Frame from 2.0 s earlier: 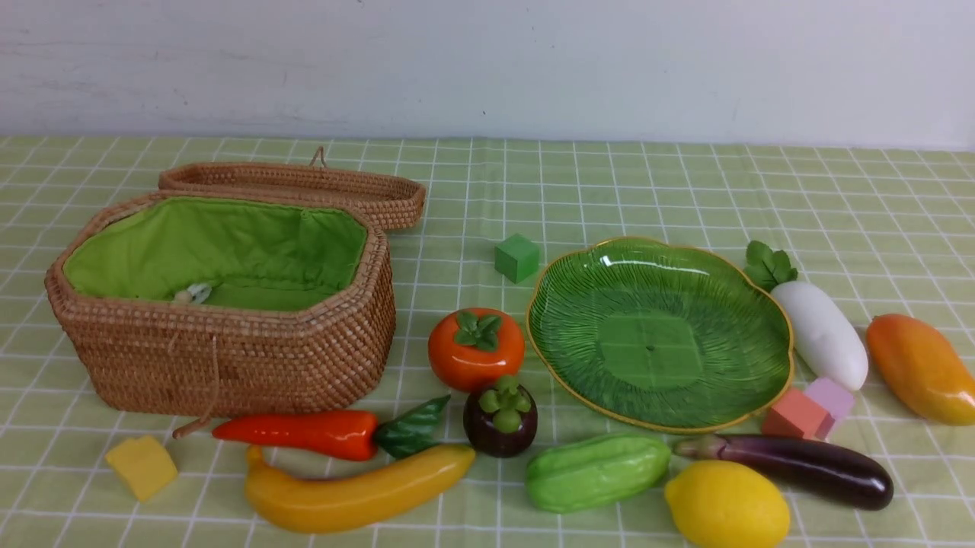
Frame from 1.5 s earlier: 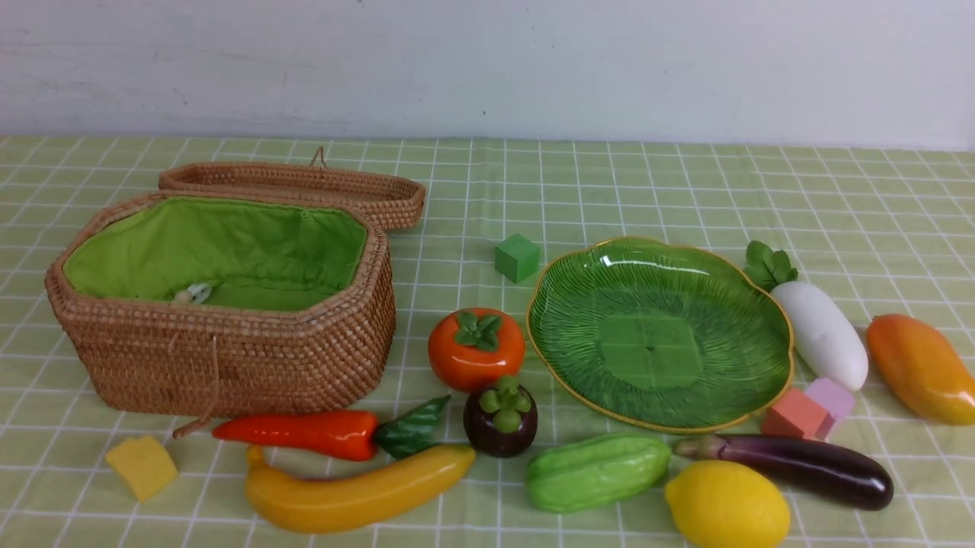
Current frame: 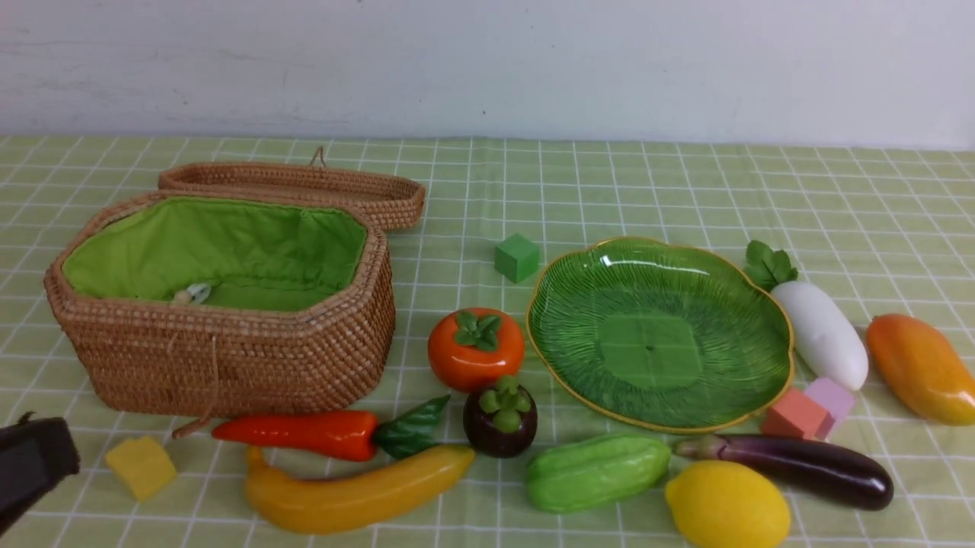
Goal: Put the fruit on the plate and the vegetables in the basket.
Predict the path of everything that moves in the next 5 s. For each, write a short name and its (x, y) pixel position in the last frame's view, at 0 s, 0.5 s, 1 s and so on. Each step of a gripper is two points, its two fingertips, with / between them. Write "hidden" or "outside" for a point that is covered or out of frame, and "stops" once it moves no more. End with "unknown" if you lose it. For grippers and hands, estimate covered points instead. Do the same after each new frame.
robot's left gripper: (53, 443)/(53, 443) (111, 402)/(112, 402) (148, 427)/(148, 427) (285, 514)/(285, 514) (327, 494)/(327, 494) (329, 476)/(329, 476) (322, 440)/(323, 442) (363, 468)/(381, 541) (363, 474)/(373, 538) (364, 477)/(372, 540) (366, 457)/(381, 520)

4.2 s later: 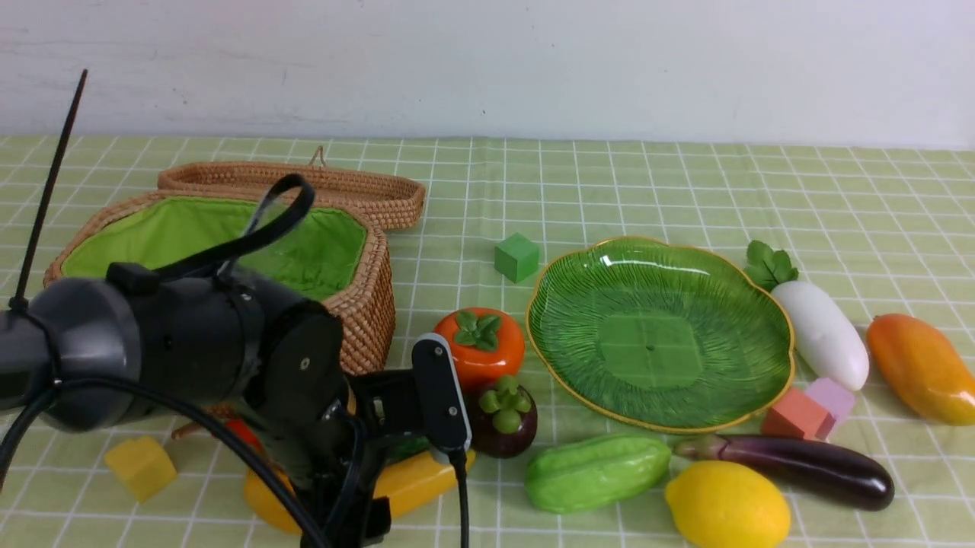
yellow banana: (356, 496) (356, 498) (356, 496) (356, 496) (356, 497) (356, 499) (356, 498) (411, 452) (560, 347) (664, 298) (698, 349)
robot's left gripper: (364, 476)/(373, 539) (362, 478)/(372, 540) (365, 458)/(380, 521) (362, 451)/(375, 514) (362, 478)/(373, 540) (366, 495)/(374, 539) (358, 499)/(365, 540) (393, 469)/(410, 511) (613, 299)/(638, 336) (674, 296)/(697, 326) (664, 291)/(703, 341)

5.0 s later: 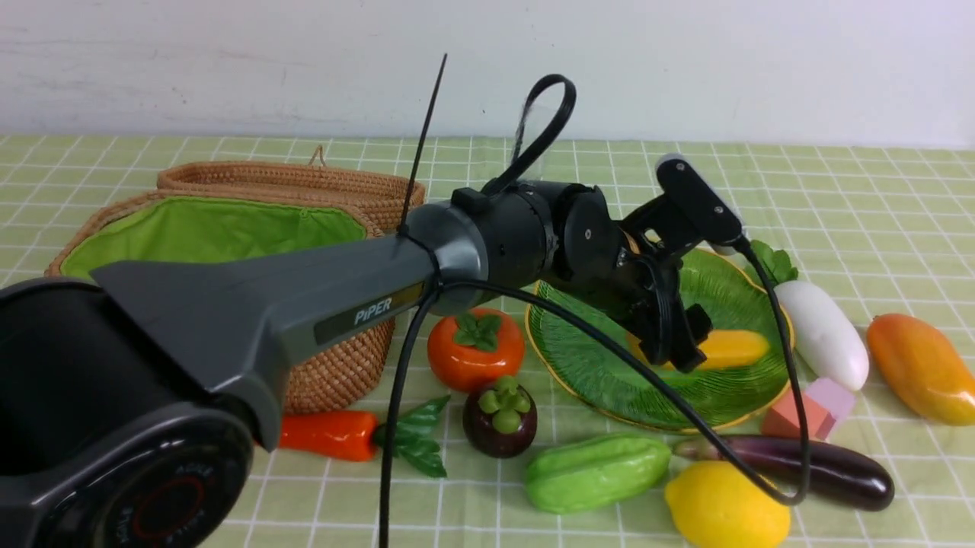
orange-red carrot with green leaves: (332, 435) (332, 435) (332, 435) (332, 435) (330, 442) (328, 449) (326, 455) (320, 470) (317, 317) (297, 265) (272, 239)
robot's left gripper: (664, 291)/(703, 341) (652, 273)/(673, 290) (522, 345)/(522, 345) (292, 533)/(292, 533) (309, 467)/(315, 486) (355, 413)/(361, 486) (359, 434)/(361, 486) (356, 446)/(357, 502) (335, 337)/(352, 399) (234, 162)/(255, 219) (248, 173)/(266, 227)

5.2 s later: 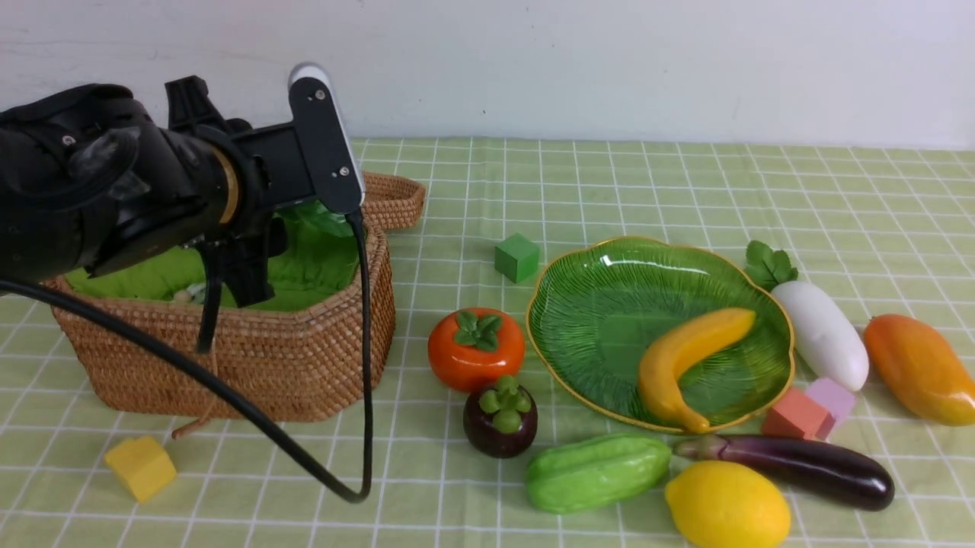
orange-red carrot with green leaves: (262, 228) (251, 295) (264, 304) hidden hidden hidden (267, 306) hidden hidden (267, 306) hidden
dark purple mangosteen: (500, 419) (500, 419) (500, 419) (500, 419) (500, 419) (500, 419) (502, 419) (507, 419) (478, 434) (564, 315) (640, 315)
robot's left gripper: (249, 172)/(267, 226) (254, 167)/(281, 237) (246, 178)/(276, 244) (297, 253)/(311, 258) (427, 455)/(428, 455) (480, 398)/(545, 416) (470, 406)/(547, 421) (476, 411)/(543, 425) (453, 420)/(518, 437) (529, 298)/(598, 324) (629, 301)/(687, 334)

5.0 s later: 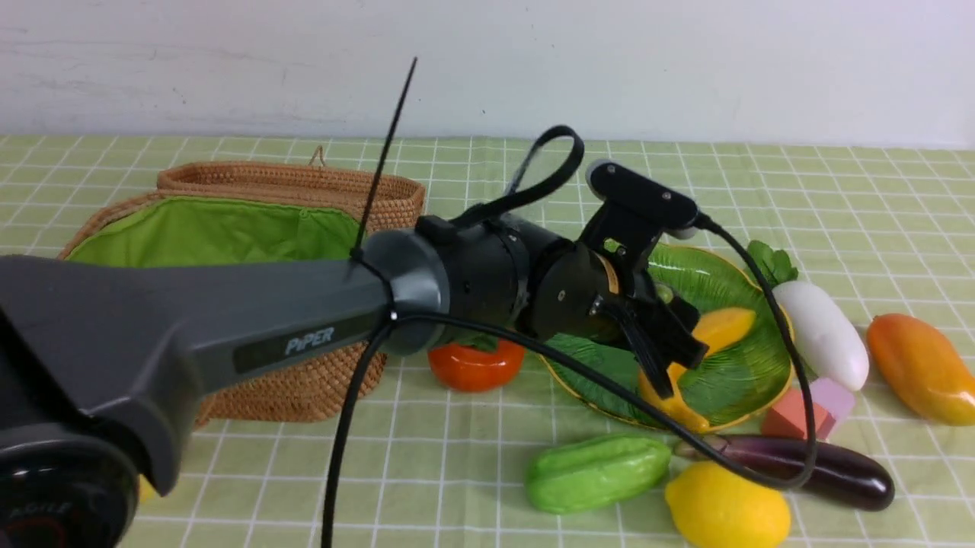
yellow banana: (686, 361) (690, 356) (667, 346) stops
dark purple mangosteen: (640, 315) (600, 333) (588, 318) stops
orange persimmon: (475, 349) (475, 349) (475, 349) (475, 349) (475, 349) (472, 345) (466, 338) (466, 334) (451, 297) (617, 234) (645, 251)
robot's left gripper: (629, 301)/(687, 334) (620, 291)/(687, 329) (601, 273)/(635, 292) (483, 336)/(483, 336) (500, 312)/(529, 357) (483, 308)/(513, 369) (479, 321)/(511, 376) (477, 319)/(502, 365) (464, 274)/(496, 320) (626, 206)/(668, 249) (642, 238)/(682, 276)

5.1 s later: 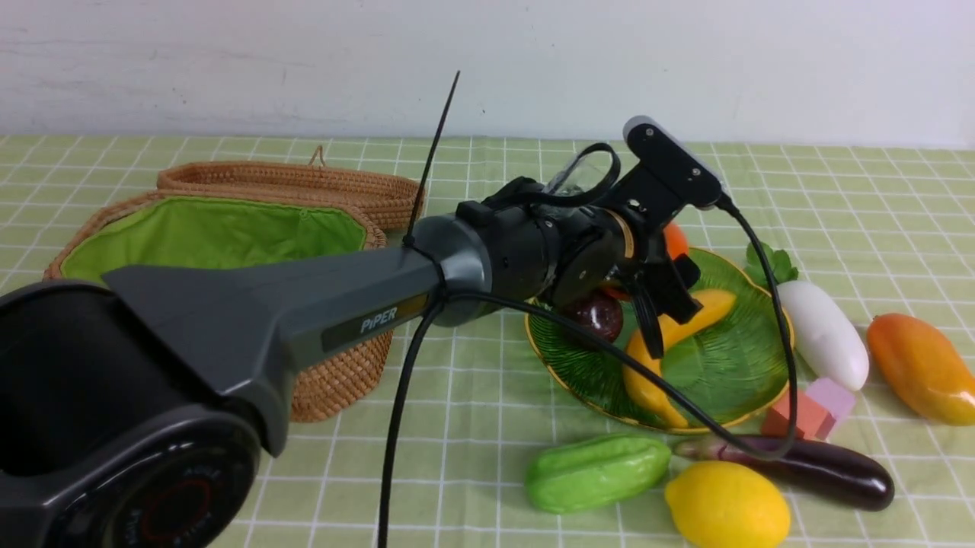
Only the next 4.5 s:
orange persimmon: (646, 257) (658, 282) (659, 282) (660, 282) (660, 282) hidden hidden hidden hidden hidden
robot's left gripper: (641, 236)/(686, 277) (628, 229)/(673, 267) (528, 164)/(528, 164) (206, 345)/(206, 345) (101, 378)/(101, 378) (112, 382)/(112, 382) (114, 416)/(114, 416) (115, 419)/(115, 420) (114, 421)/(115, 422) (113, 427)/(115, 429)
robot's right gripper: outside outside outside (835, 352)/(835, 351) (714, 346)/(715, 346) (613, 460)/(612, 409) (569, 523)/(552, 448) (577, 529)/(560, 465) (557, 524)/(538, 449) (610, 528)/(591, 455)

